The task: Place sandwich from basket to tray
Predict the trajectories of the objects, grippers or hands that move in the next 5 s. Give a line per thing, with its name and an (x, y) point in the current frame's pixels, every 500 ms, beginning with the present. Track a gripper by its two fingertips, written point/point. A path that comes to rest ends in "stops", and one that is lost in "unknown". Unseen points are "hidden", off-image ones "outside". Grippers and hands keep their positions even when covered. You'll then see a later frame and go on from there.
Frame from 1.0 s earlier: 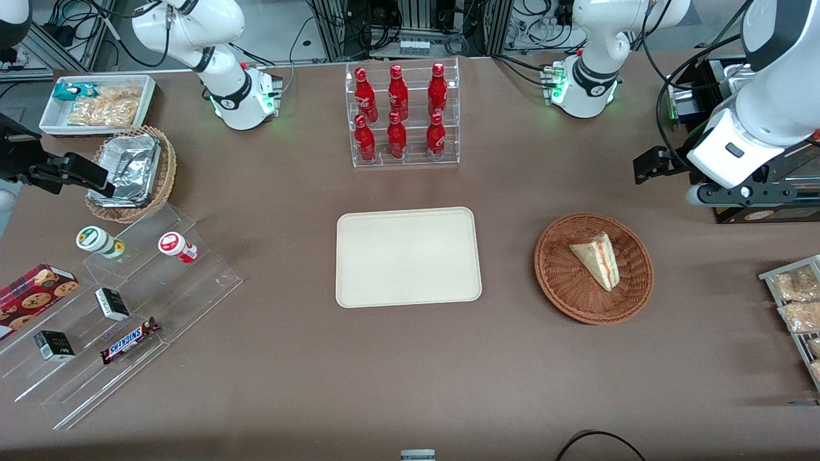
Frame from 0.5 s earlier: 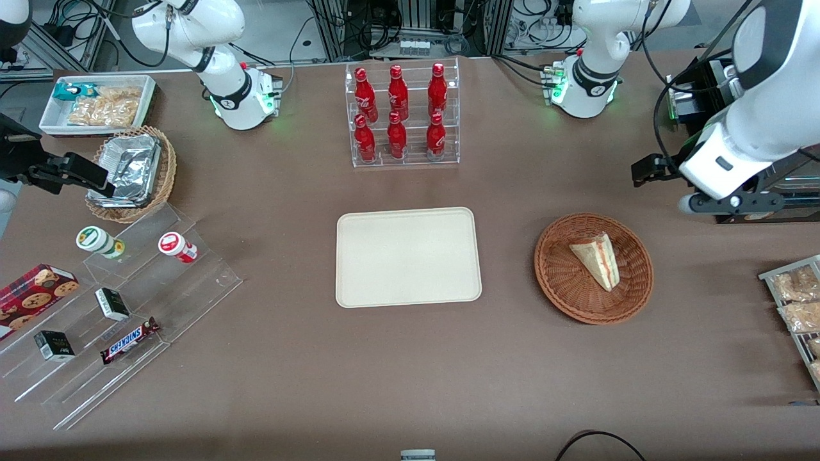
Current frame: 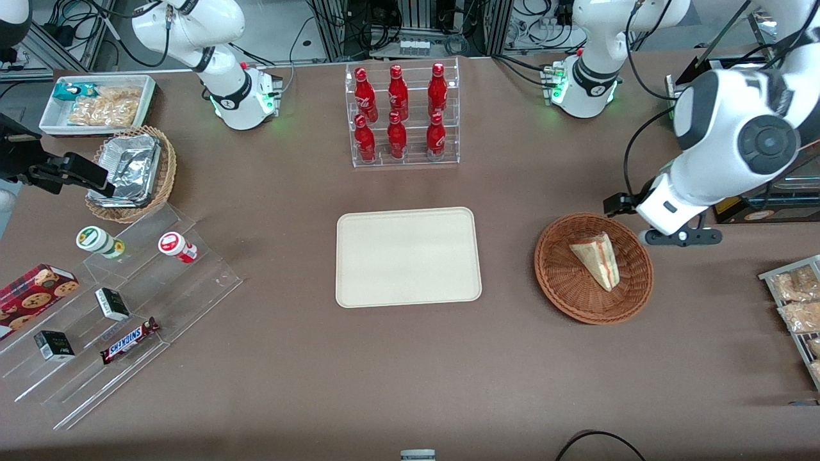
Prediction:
triangular sandwich: (598, 260) (598, 260) (598, 260) (598, 260) (599, 262) (580, 253) (539, 248) (489, 248) (438, 248) (418, 251) (415, 255)
gripper: (611, 213)/(653, 212) (596, 230)/(633, 228) (593, 247)/(621, 229) (588, 253)/(612, 231) (589, 256)/(603, 242) (591, 242)/(595, 239) (532, 231)/(537, 228) (487, 229)/(492, 228) (431, 228)/(436, 227) (413, 234)/(418, 233) (413, 241)/(418, 240)

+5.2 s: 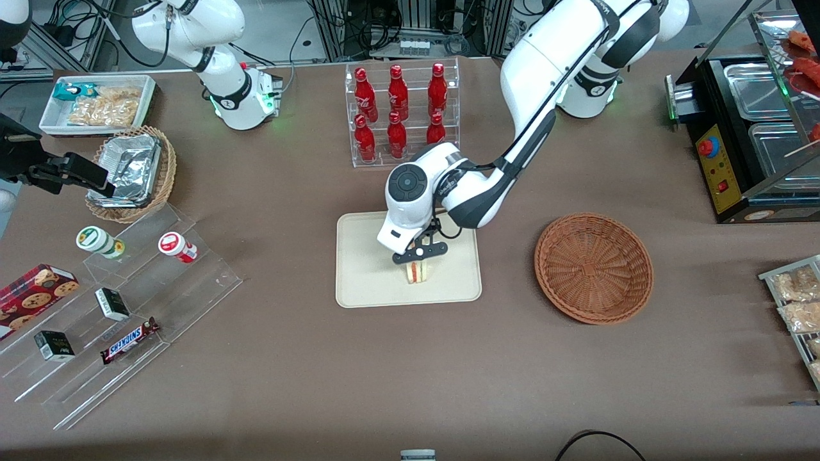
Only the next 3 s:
gripper: (410, 242)/(419, 239) (401, 236)/(434, 229) (446, 247)/(483, 236) (514, 248)/(554, 238) (565, 225)/(609, 220) (620, 197)/(666, 198) (649, 177)/(699, 180)

